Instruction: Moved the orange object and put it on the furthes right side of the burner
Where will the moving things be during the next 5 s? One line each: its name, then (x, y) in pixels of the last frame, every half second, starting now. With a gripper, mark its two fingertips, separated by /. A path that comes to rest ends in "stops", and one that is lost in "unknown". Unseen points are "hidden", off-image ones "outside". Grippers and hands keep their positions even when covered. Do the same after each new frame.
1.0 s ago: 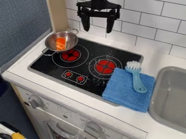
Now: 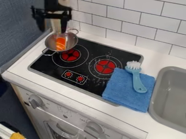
orange salmon sushi toy: (61, 44) (61, 44) (61, 44) (61, 44) (62, 39) (65, 25) (90, 26) (105, 37) (111, 43) (117, 47) (124, 51)
black robot gripper: (43, 32)/(63, 33) (48, 37)/(67, 38) (52, 43)/(71, 43) (52, 47)/(69, 47) (55, 44)/(68, 44) (57, 30)/(71, 30) (82, 31)/(96, 31) (98, 43)/(111, 39) (105, 48)/(117, 42) (112, 50)/(123, 43) (119, 52)/(130, 45)

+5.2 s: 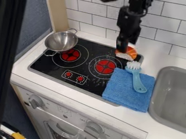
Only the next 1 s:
black robot gripper: (122, 53)/(133, 45) (104, 45)/(121, 43) (76, 44)/(99, 48)

